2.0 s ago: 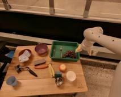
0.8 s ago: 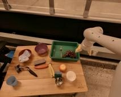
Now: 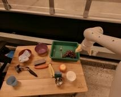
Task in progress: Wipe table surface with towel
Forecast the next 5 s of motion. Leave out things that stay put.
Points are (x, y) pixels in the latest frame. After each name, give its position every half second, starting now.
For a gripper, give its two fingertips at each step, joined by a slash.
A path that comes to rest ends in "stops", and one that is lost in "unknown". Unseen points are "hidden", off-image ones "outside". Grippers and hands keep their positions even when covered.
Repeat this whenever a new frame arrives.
robot's right gripper: (77, 52)/(90, 54) (74, 48)/(87, 50) (64, 44)/(75, 46) (63, 44)/(75, 46) (62, 44)/(73, 46) (50, 41)/(62, 42) (44, 41)/(55, 42) (42, 43)/(54, 42) (33, 46)/(45, 44) (22, 48)/(34, 46) (21, 49)/(34, 46)

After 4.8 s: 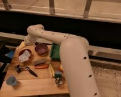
robot's right gripper: (22, 48)/(34, 46) (17, 52)/(29, 48) (14, 55)/(26, 51) (15, 55)/(27, 51) (22, 55)/(33, 52) (20, 53)/(32, 50) (17, 53)/(29, 50) (17, 55)/(29, 51) (17, 56)/(29, 52) (18, 57)/(30, 53) (18, 58)/(29, 55)

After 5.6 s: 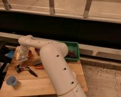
white towel: (23, 57) (23, 56) (24, 54) (29, 55) (36, 59) (39, 63) (39, 62) (38, 64) (44, 71) (42, 78) (43, 77)
robot's right gripper: (19, 59)/(27, 57) (22, 57)/(24, 57) (24, 53)/(24, 53) (29, 54)/(29, 54) (35, 59)/(36, 59) (38, 63)/(39, 63) (38, 63)/(39, 63) (38, 64)/(39, 64) (44, 70)/(44, 70) (41, 76)/(42, 76) (42, 80)/(43, 80)

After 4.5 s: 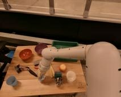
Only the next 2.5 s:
robot's right gripper: (41, 76)/(42, 76) (42, 80)/(43, 80) (44, 75)/(45, 75) (40, 77)/(41, 76) (41, 82)/(42, 82) (44, 75)/(44, 75)

